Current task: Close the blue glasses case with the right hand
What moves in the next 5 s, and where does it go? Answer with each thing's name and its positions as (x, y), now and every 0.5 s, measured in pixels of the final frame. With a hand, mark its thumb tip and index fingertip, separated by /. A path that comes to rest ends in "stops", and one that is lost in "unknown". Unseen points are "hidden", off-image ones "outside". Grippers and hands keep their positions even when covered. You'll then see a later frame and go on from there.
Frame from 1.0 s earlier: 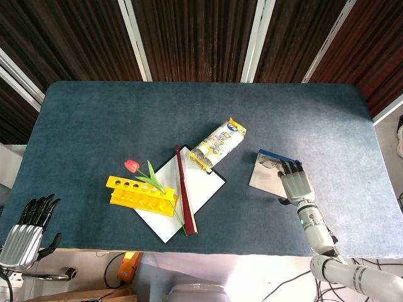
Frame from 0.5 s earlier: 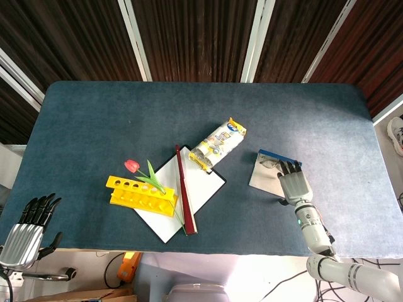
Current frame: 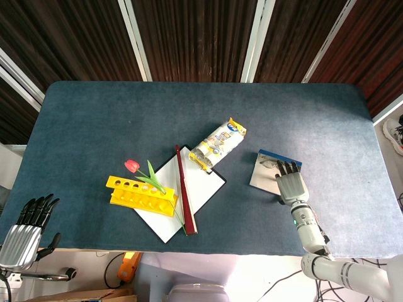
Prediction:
blue glasses case: (276, 173) (276, 172) (277, 171) (278, 169) (278, 167) (281, 165) (290, 165) (296, 165) stops
right robot hand: (279, 197)/(276, 175) (281, 196)/(279, 174) (284, 192)/(282, 173) (287, 186)/(287, 169) (284, 183)/(285, 170) (288, 179)/(289, 167) (300, 172)/(302, 161) (307, 170)/(309, 157) (312, 169)/(315, 155) (322, 166)/(329, 142) (311, 181)/(317, 148)

